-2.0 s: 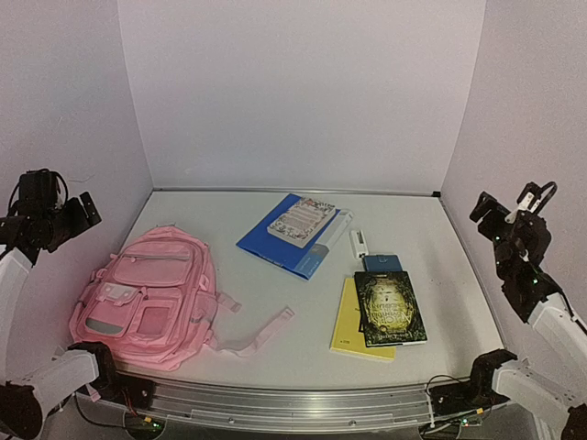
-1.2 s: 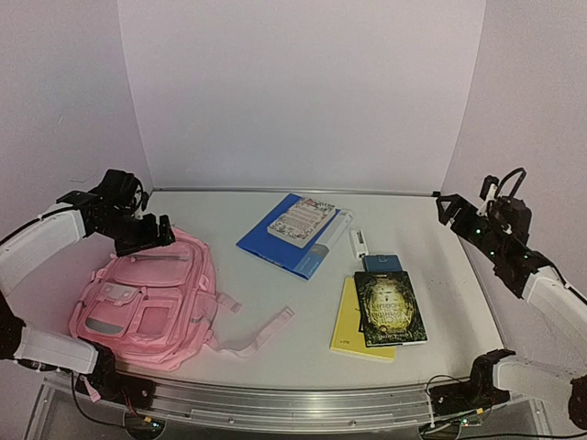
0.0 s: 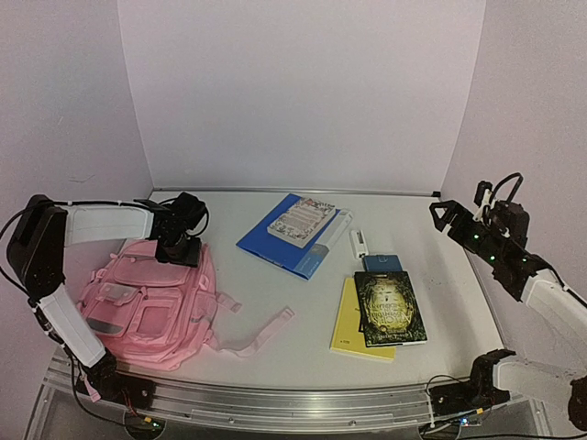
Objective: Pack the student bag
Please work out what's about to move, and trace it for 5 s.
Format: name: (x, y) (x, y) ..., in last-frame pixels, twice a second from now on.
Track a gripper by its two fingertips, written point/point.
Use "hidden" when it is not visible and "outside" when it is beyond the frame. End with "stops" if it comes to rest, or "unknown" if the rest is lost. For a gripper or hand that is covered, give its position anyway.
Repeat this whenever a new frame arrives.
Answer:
pink backpack: (151, 299) (152, 299) (182, 309) (195, 313) (195, 313) (201, 310) (213, 304) (215, 311) (213, 312) (206, 311) (197, 305)
blue folder: (294, 236) (294, 236) (303, 236) (306, 236) (306, 236) (309, 236) (316, 236) stops
white floral book: (302, 221) (302, 221) (307, 222) (309, 222) (309, 222) (311, 222) stops
robot's left gripper: (173, 258)/(193, 260) (187, 261)/(190, 261) (233, 279)/(236, 281) (238, 277)/(259, 285) (173, 269)/(201, 254) (168, 295)/(194, 274) (201, 259)/(225, 242) (171, 247)/(199, 230) (150, 289)/(178, 268) (156, 275)/(180, 255) (166, 227)/(191, 214)
robot's right gripper: (432, 206)/(455, 222) (431, 208)/(454, 223) (383, 233)/(409, 241) (306, 251)/(329, 255) (268, 271)/(284, 272) (266, 272)/(266, 272) (282, 314)/(283, 314) (275, 294)/(310, 294) (291, 290)/(309, 289) (270, 336)/(271, 336) (249, 327)/(269, 323)

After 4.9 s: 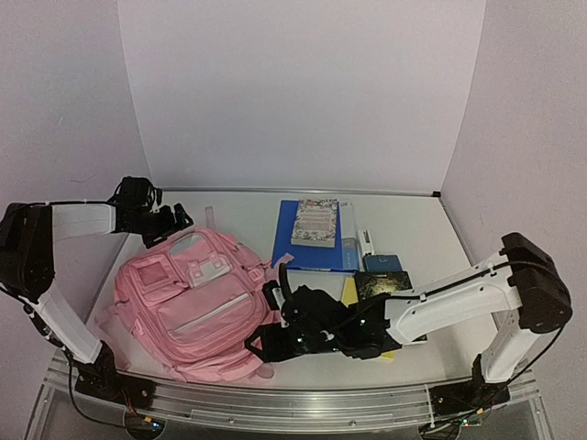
robot's left gripper: (166, 236)/(192, 222) (195, 252)/(225, 246) (179, 286)/(210, 279) (177, 289)/(209, 281) (181, 296)/(209, 290) (181, 297)/(209, 290) (180, 296)/(208, 290) (191, 274)/(220, 274) (205, 284)/(225, 286) stops
robot's right gripper: (247, 342)/(266, 339) (266, 282)/(280, 278) (259, 292)/(270, 288) (254, 291)/(262, 288) (250, 284)/(258, 281) (249, 287)/(257, 284) (251, 287)/(253, 286) (257, 287)/(257, 287) (261, 293)/(261, 294) (269, 318)/(269, 318) (262, 312)/(271, 312)

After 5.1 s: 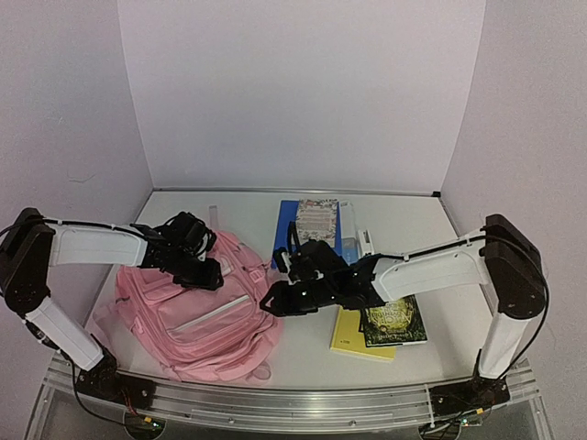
robot's left gripper: (206, 282)/(222, 284) (206, 281)/(222, 283) (207, 281)/(223, 282) (205, 281)/(222, 282) (205, 283)/(222, 281) (207, 282)/(225, 280) (196, 271)/(217, 268) (169, 280)/(194, 265) (158, 316)/(175, 301) (150, 327)/(169, 312) (155, 329)/(167, 319)
robot's right gripper: (262, 305)/(272, 305) (260, 296)/(272, 294) (252, 289)/(262, 288) (255, 289)/(256, 289) (263, 293)/(264, 294) (266, 309)/(270, 310) (270, 319)/(291, 317) (258, 312)/(272, 301) (256, 313)/(267, 306) (252, 312)/(258, 309) (253, 313)/(257, 310)

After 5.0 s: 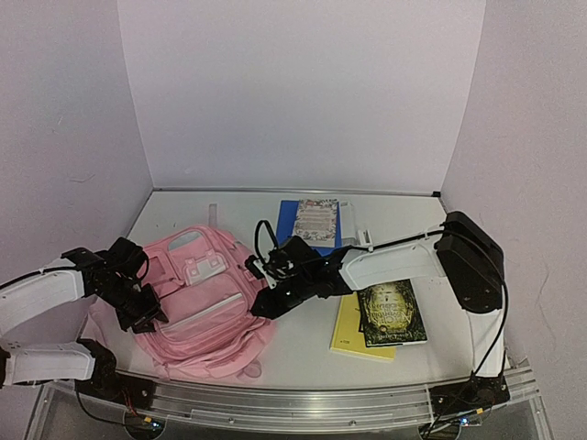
pink backpack: (194, 301) (196, 300) (200, 298) (221, 291) (227, 288) (231, 285) stops
robot's left gripper: (155, 328)/(166, 320) (162, 322)/(165, 320) (165, 318)/(168, 315) (177, 305)/(180, 302) (184, 298)/(186, 296) (191, 294)/(194, 292) (183, 287)/(199, 277) (194, 309)/(212, 304) (191, 322)/(205, 320) (195, 324)/(206, 323) (194, 326)/(208, 325)
robot's right gripper: (253, 313)/(257, 311) (253, 315)/(255, 314) (256, 313)/(256, 313) (254, 316)/(255, 316) (231, 318)/(231, 318) (197, 323)/(203, 321) (204, 313)/(228, 304) (263, 292)/(285, 290) (260, 291)/(280, 292) (261, 291)/(279, 296) (263, 296)/(281, 301)

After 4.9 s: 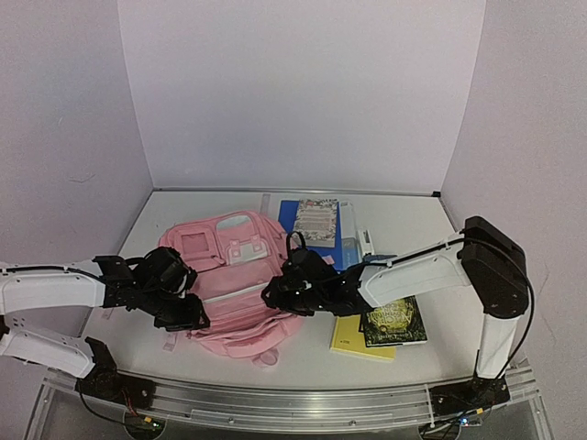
robot's left gripper: (195, 325)/(209, 324) (193, 330)/(203, 329) (194, 329)/(195, 329) (183, 317)/(184, 317) (178, 307)/(179, 307) (161, 290)/(183, 285) (213, 290)/(236, 305) (220, 294)/(241, 316) (215, 283)/(233, 300) (222, 286)/(224, 288) (233, 262)/(234, 263)
robot's right gripper: (264, 294)/(282, 299) (268, 299)/(276, 301) (271, 297)/(273, 298) (270, 294)/(272, 295) (266, 290)/(268, 291) (266, 292)/(279, 294) (299, 254)/(320, 260) (323, 252)/(344, 259) (324, 256)/(345, 263) (328, 252)/(349, 260) (363, 238)/(388, 244)

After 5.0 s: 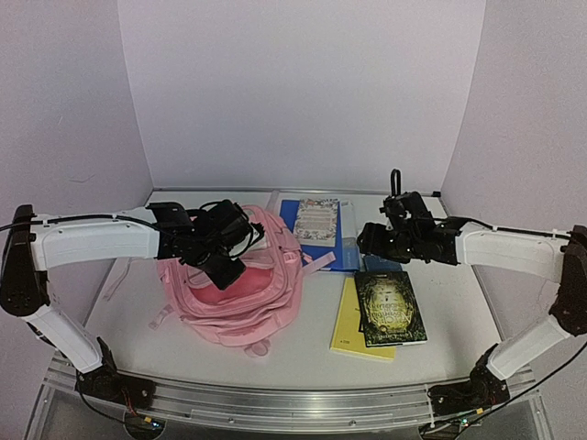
small white stapler: hidden (365, 242) hidden hidden (330, 239) (294, 264) (261, 267) (254, 257) hidden (262, 259) (263, 259)
robot's left gripper: (230, 268)/(231, 269) (226, 240)/(227, 241) (227, 242)/(229, 243) (229, 242)/(230, 243) (230, 244)/(231, 245) (232, 245)/(233, 246) (234, 247)/(236, 248) (237, 246)/(238, 247) (239, 247)/(240, 248) stops
robot's right gripper: (360, 240)/(385, 247) (364, 242)/(390, 244) (361, 247)/(381, 247) (365, 251)/(376, 251) (365, 229)/(377, 229) (300, 281)/(312, 280) (258, 288)/(270, 288) (254, 267)/(267, 265) (261, 264)/(274, 260) (261, 267)/(282, 261) (284, 254)/(311, 248)

